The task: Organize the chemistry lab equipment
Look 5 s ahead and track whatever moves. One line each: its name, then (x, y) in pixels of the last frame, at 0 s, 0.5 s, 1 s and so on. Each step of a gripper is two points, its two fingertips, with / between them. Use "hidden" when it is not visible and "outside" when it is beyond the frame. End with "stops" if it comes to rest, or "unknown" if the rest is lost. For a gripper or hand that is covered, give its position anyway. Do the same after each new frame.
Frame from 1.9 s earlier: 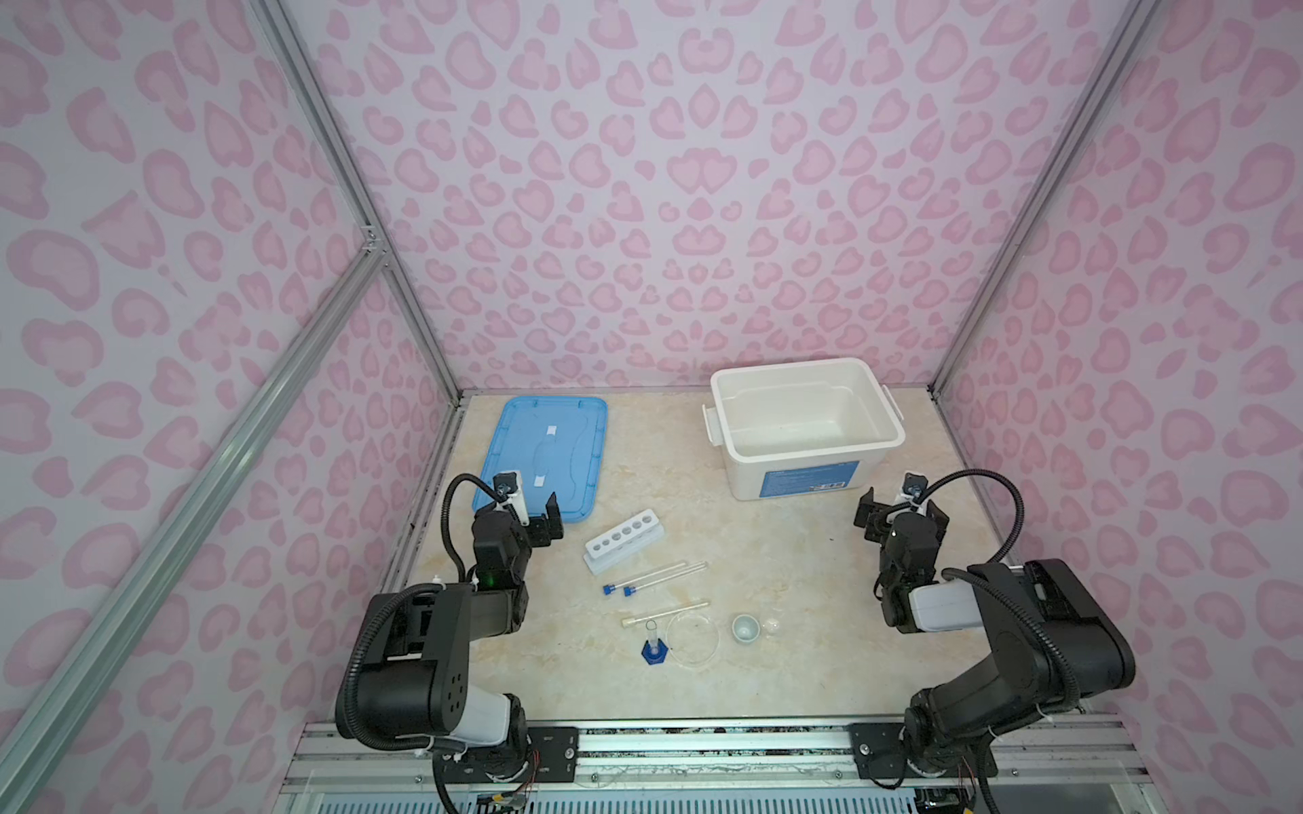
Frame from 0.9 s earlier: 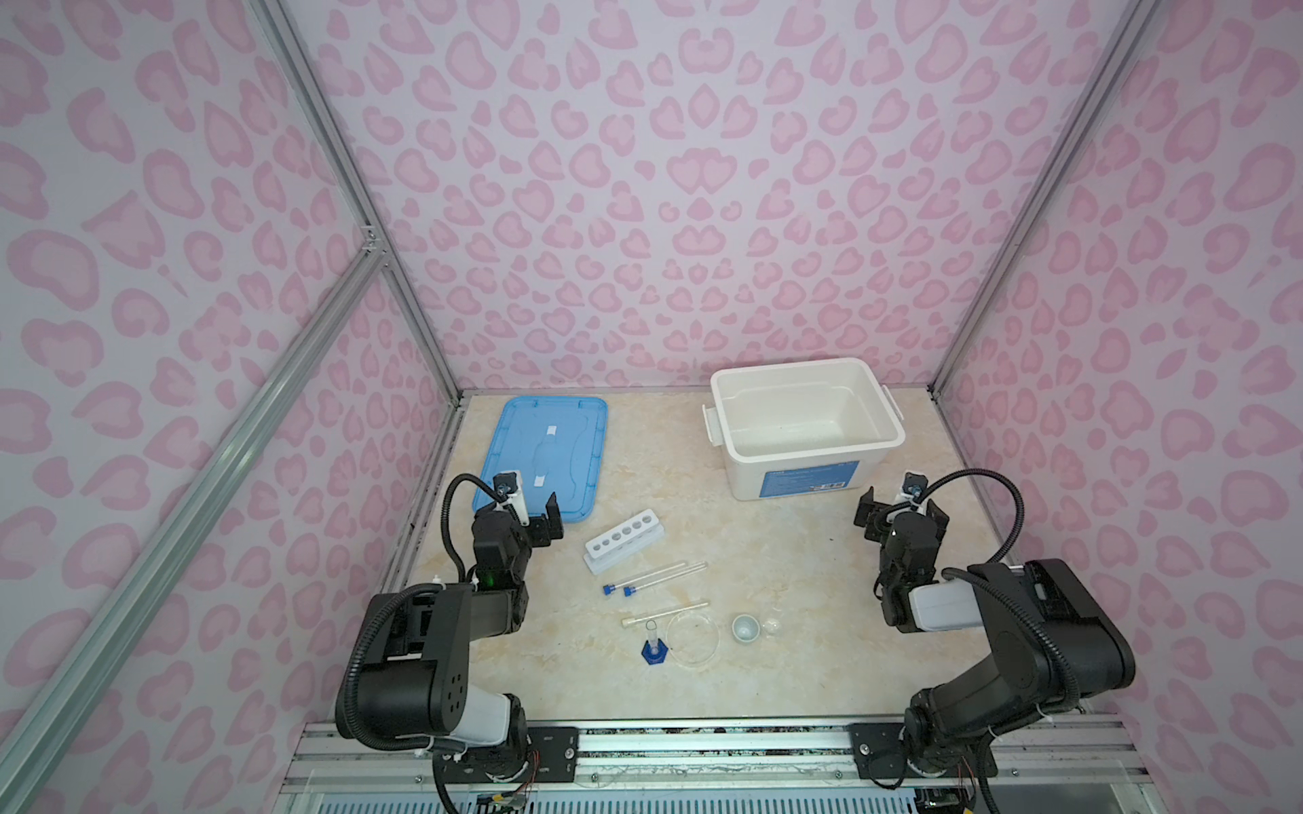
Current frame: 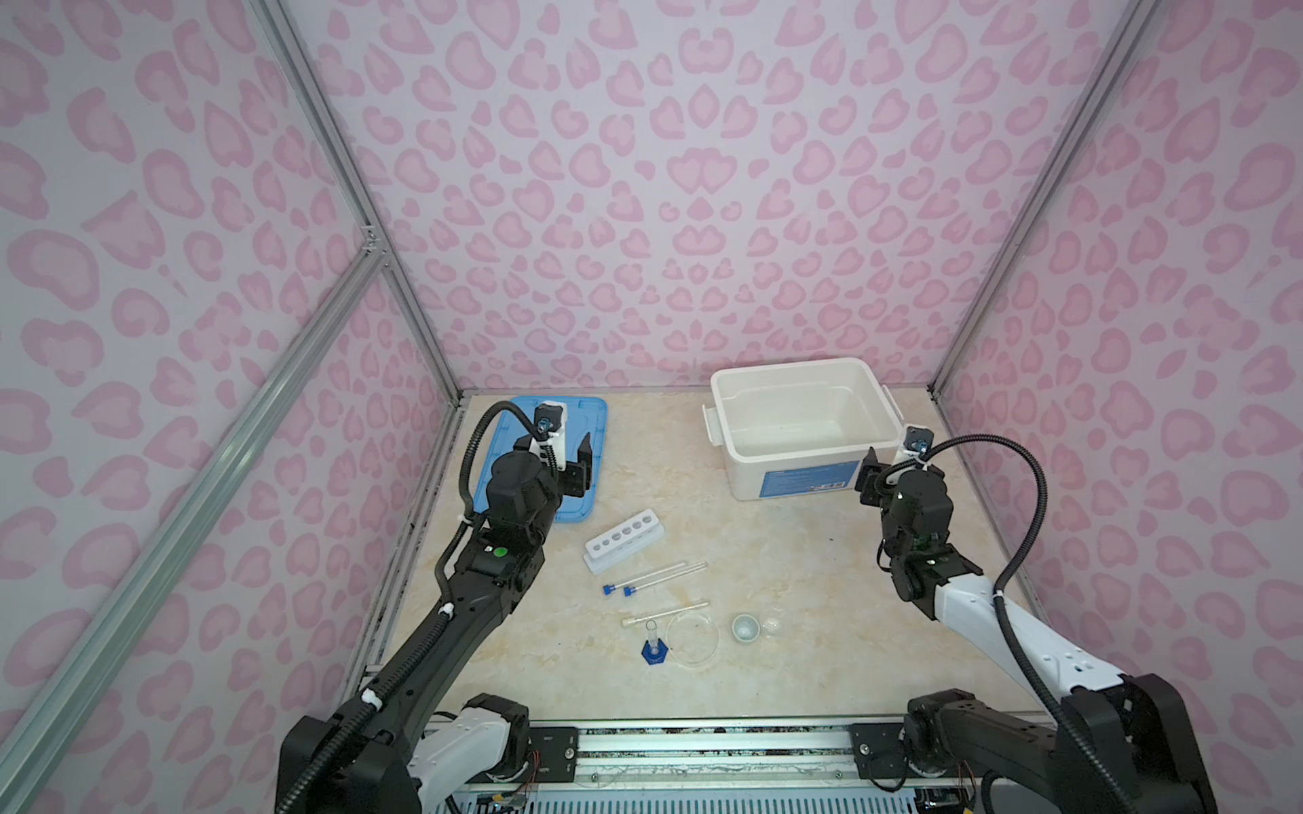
robot's left gripper: (550, 429)/(589, 436) (611, 517)/(634, 531) (620, 553)/(634, 565) (569, 516)/(592, 521) (565, 508)/(585, 510) stops
robot's right gripper: (871, 450)/(914, 457) (817, 474)/(853, 466) (770, 498)/(797, 482) (706, 555)/(715, 531) (686, 579)/(688, 560) (683, 581)/(685, 565) (681, 578)/(683, 565) (680, 580)/(681, 567) (676, 581)/(678, 565) (672, 584)/(674, 571) (670, 590)/(671, 581)

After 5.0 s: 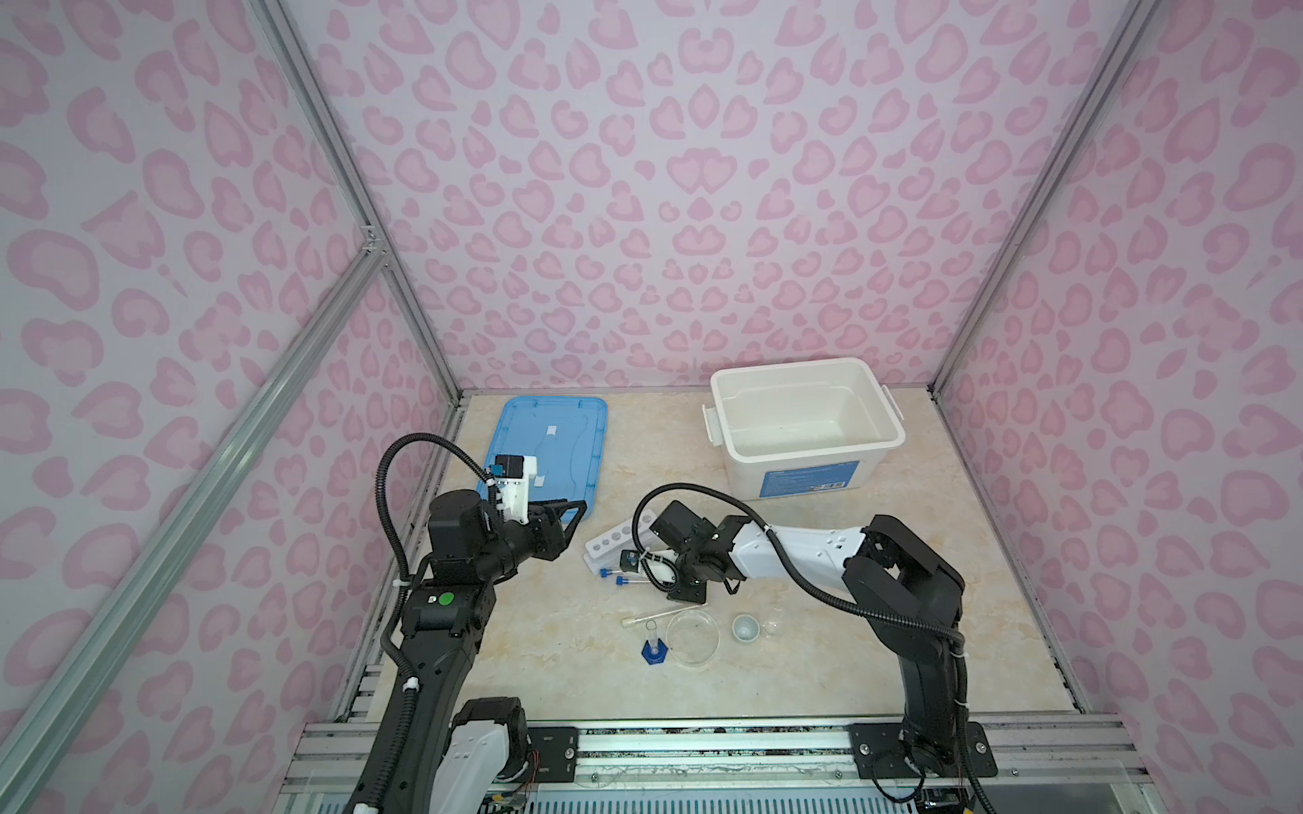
test tube with blue cap: (660, 582) (672, 590) (668, 551) (662, 529) (658, 529) (656, 527) (651, 523) (650, 522) (642, 517) (613, 507) (615, 505)
robot's left gripper: (567, 503)/(584, 504) (568, 501)/(585, 503) (585, 502)/(601, 505) (605, 501)/(621, 506) (627, 507)/(641, 514) (630, 510)/(640, 514) (630, 507)/(638, 512) (633, 506)/(639, 510) (631, 505)/(637, 508) (607, 480)/(615, 483) (608, 475)/(617, 480)
robot's right gripper: (670, 590)/(671, 581) (684, 595)/(684, 587) (681, 559)/(684, 551) (676, 541)/(679, 533) (673, 537)/(677, 529) (671, 538)/(675, 530) (668, 538)/(672, 530) (667, 536)/(670, 528) (664, 538)/(673, 520) (700, 528)/(712, 510) (711, 534)/(724, 518)

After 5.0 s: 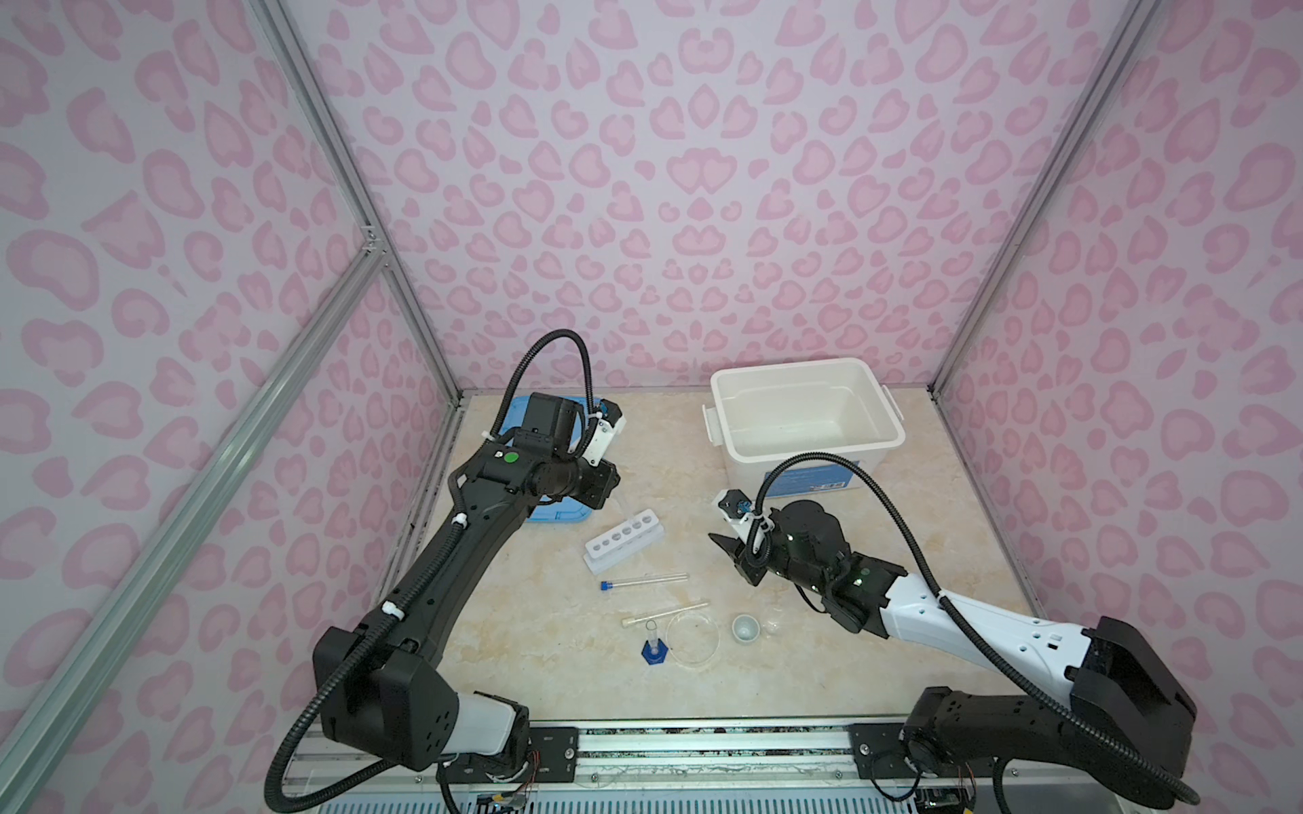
test tube with blue cap: (615, 505) (623, 500) (630, 499) (634, 499) (639, 494) (641, 492) (641, 496) stops
robot's left gripper: (608, 475)/(617, 480) (617, 464)/(626, 469) (627, 466)/(636, 471) (633, 467)/(640, 472) (640, 457)/(647, 462) (641, 458)/(649, 462) (639, 463)/(647, 467) stops

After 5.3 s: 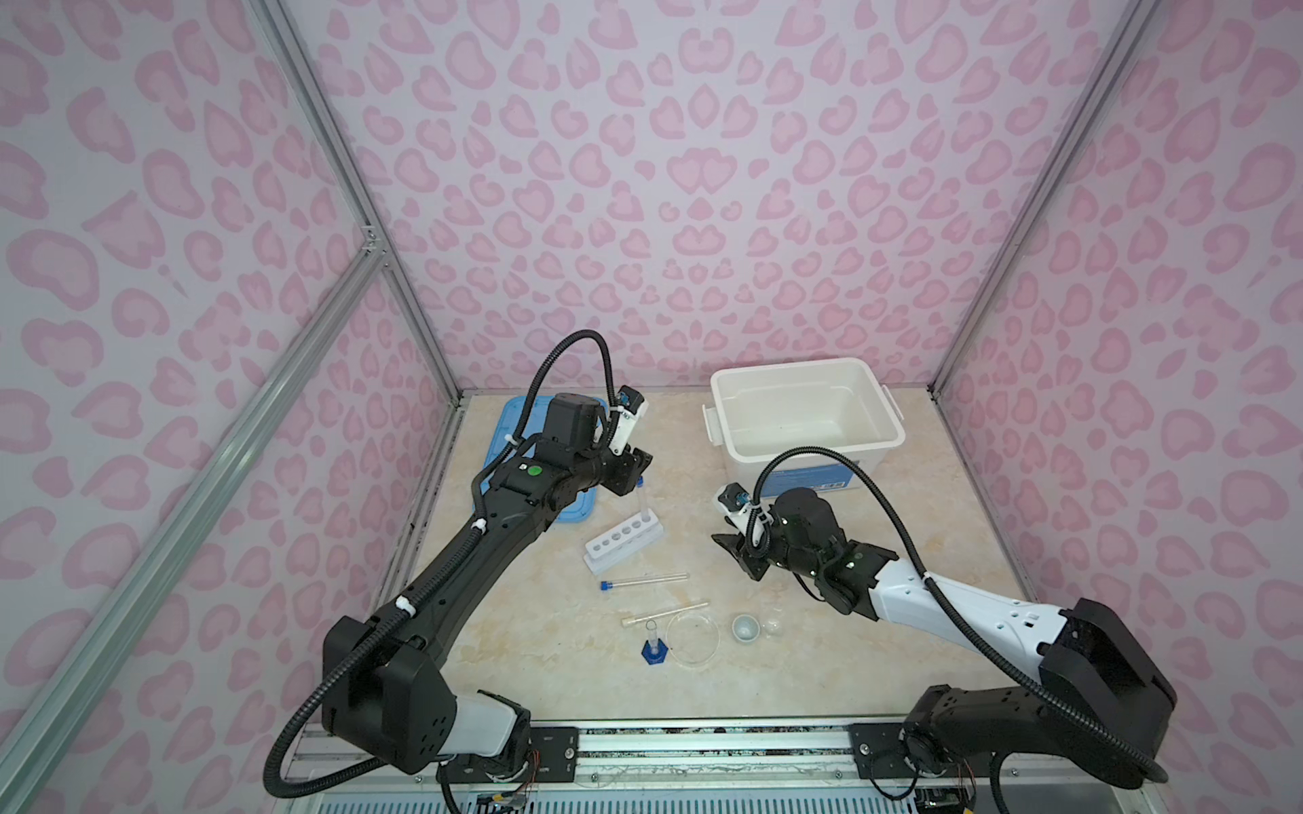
test tube with blue cap: (643, 580) (643, 580) (643, 580) (643, 581) (643, 584) (644, 584) (649, 572) (658, 543) (659, 525) stops
robot's left gripper: (626, 445)/(650, 459) (573, 465)/(603, 473) (566, 486)/(594, 488) (571, 490)/(597, 491) (571, 490)/(597, 492) (572, 491)/(597, 492) (574, 491)/(598, 493) (592, 486)/(610, 489) (611, 496)/(628, 501) (627, 501)/(639, 505) (628, 501)/(639, 505)
robot's right gripper: (713, 537)/(725, 521) (686, 574)/(692, 555) (670, 587)/(673, 569) (667, 589)/(670, 572) (666, 592)/(668, 577) (665, 591)/(666, 582) (672, 586)/(673, 578) (683, 558)/(686, 551) (684, 537)/(688, 530) stops

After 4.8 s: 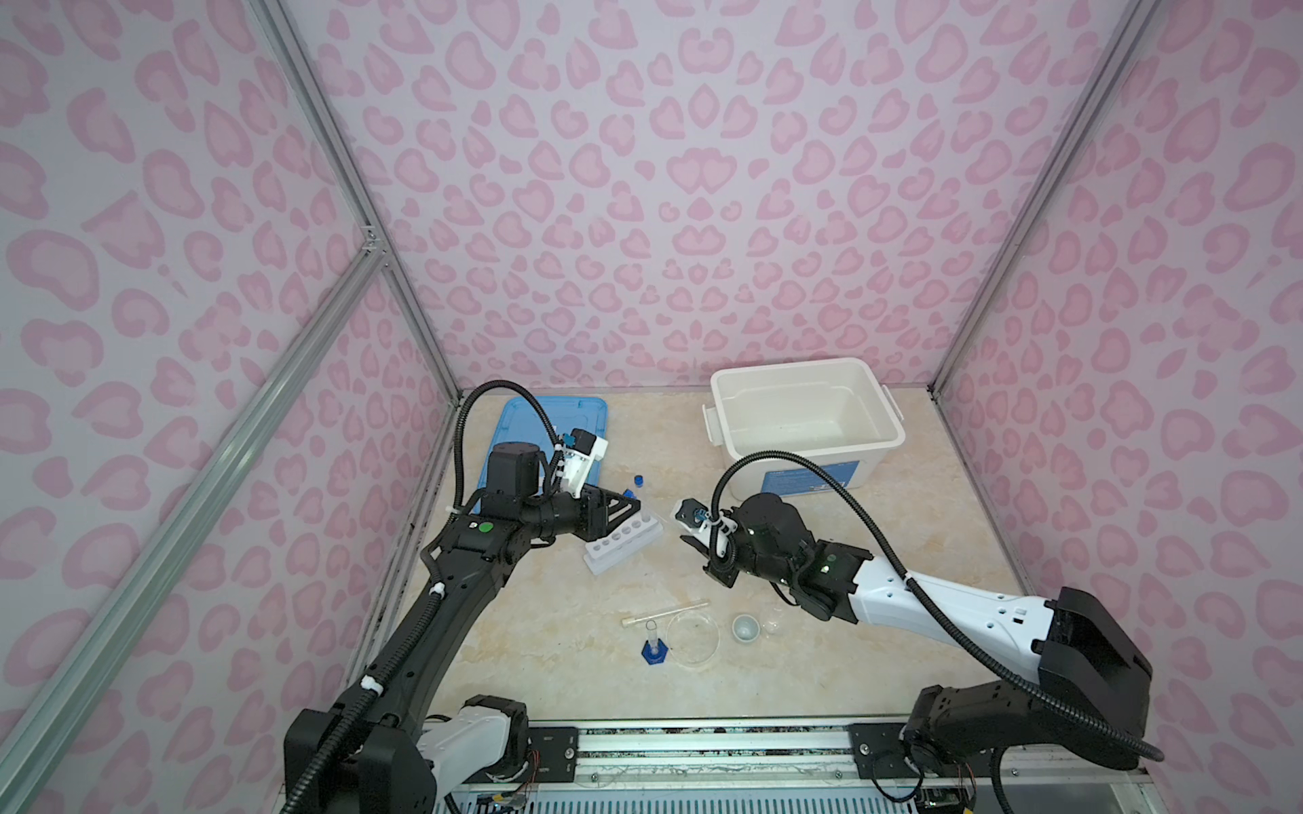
test tube with blue cap: (658, 517) (656, 517) (654, 516) (653, 514) (635, 514) (604, 516) (610, 511) (619, 506) stops
robot's left gripper: (628, 501)/(639, 505) (626, 499)/(641, 505) (631, 498)/(639, 501) (635, 497)/(640, 500) (625, 487)/(631, 490) (588, 485)/(597, 489) (604, 477)/(612, 481) (617, 469)/(625, 473) (622, 473)/(630, 477) stops
robot's right gripper: (683, 537)/(686, 531) (681, 539)/(685, 533) (681, 540)/(684, 533) (680, 538)/(685, 530) (683, 539)/(693, 521) (701, 532)/(712, 516) (708, 533)/(718, 517) (713, 531)/(724, 516) stops

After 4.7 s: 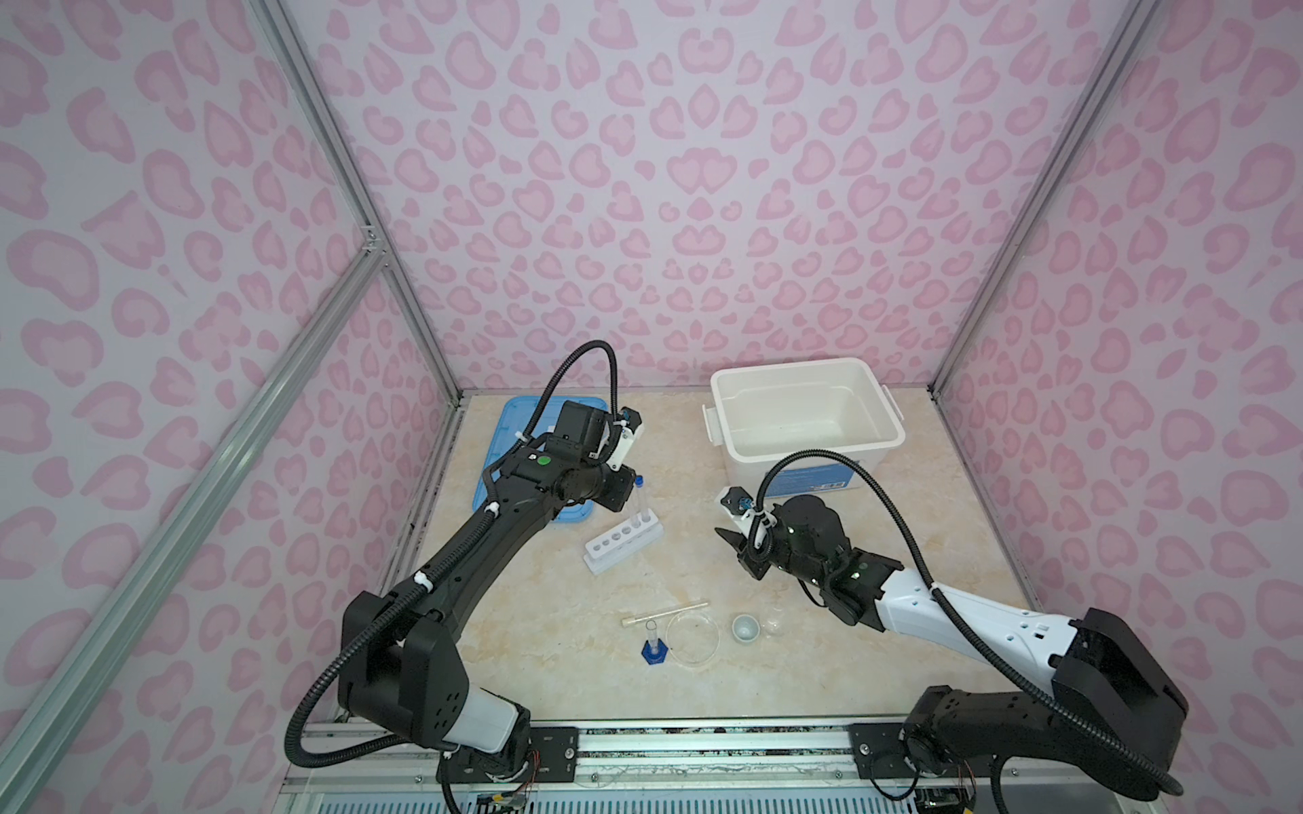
robot's left gripper: (624, 479)/(631, 484) (625, 481)/(633, 485) (625, 486)/(633, 490) (624, 487)/(632, 491) (622, 485)/(634, 491) (614, 473)/(633, 483) (593, 463)/(623, 479) (567, 474)/(605, 488) stops
robot's right gripper: (717, 529)/(728, 515) (719, 531)/(730, 517) (718, 531)/(728, 516) (717, 528)/(728, 514) (717, 528)/(728, 514) (712, 528)/(724, 513) (693, 568)/(703, 545) (680, 595)/(685, 571) (668, 609)/(670, 586) (663, 616)/(665, 594) (661, 617)/(662, 595)

